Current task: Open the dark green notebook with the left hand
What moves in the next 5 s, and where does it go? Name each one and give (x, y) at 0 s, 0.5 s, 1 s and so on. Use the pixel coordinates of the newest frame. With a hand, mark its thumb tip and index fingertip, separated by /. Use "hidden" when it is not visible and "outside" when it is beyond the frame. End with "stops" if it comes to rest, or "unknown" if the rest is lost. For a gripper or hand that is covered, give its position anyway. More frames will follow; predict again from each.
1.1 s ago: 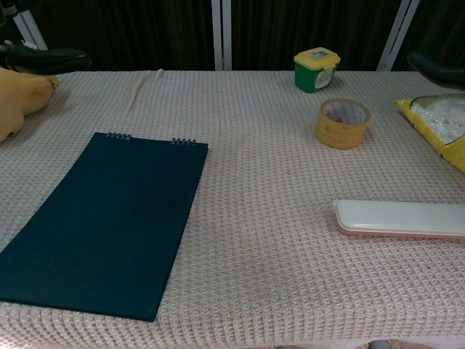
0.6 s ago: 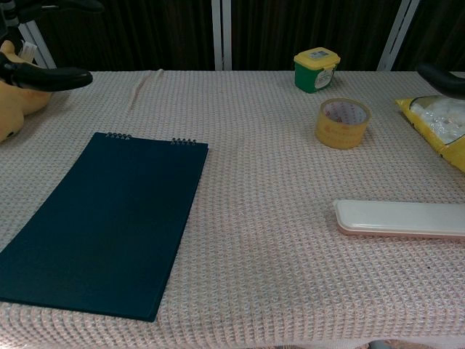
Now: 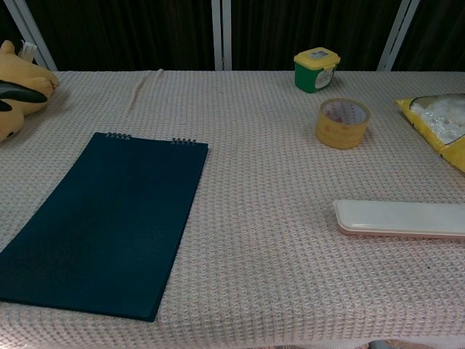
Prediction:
dark green spiral notebook: (105, 225) (105, 225) (105, 225) (105, 224) (107, 221) (108, 219) (109, 218) (115, 210) (118, 205) stops
left black robot hand: (0, 167)/(45, 99) (0, 291)/(52, 217) (9, 310)/(74, 230) (28, 301)/(78, 244) (35, 295)/(77, 252) (37, 294)/(75, 256) (39, 292)/(75, 256) (47, 275)/(71, 251) (55, 245)/(64, 235) (45, 224)/(47, 220) (23, 213)/(26, 209)

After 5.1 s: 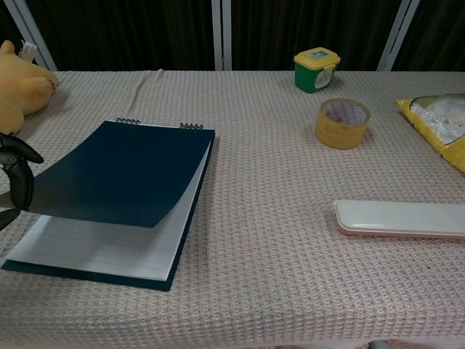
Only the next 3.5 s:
dark green spiral notebook: (116, 206) (92, 236) (90, 231) (105, 174) (112, 173) (113, 203) stops
left black robot hand: (18, 211)/(22, 207) (0, 260)/(0, 254) (0, 129)/(7, 123) (76, 6)/(84, 0) outside outside outside outside

